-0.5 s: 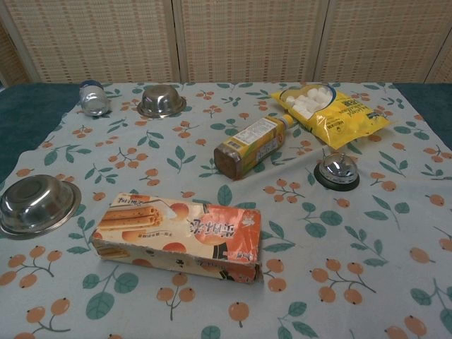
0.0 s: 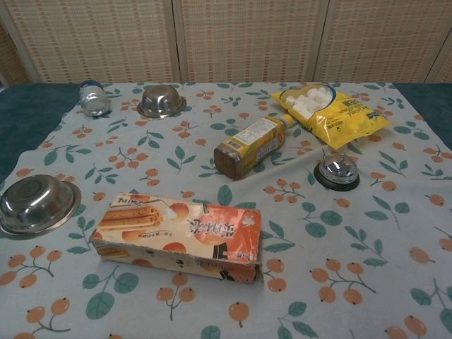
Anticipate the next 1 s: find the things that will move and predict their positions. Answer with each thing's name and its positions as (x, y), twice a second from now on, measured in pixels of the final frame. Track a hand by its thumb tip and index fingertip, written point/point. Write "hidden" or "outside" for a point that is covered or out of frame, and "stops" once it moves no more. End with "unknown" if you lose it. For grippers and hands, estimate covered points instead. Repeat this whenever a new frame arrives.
five-fingered robot hand: outside (433, 171)/(379, 147) (359, 169)/(318, 153)

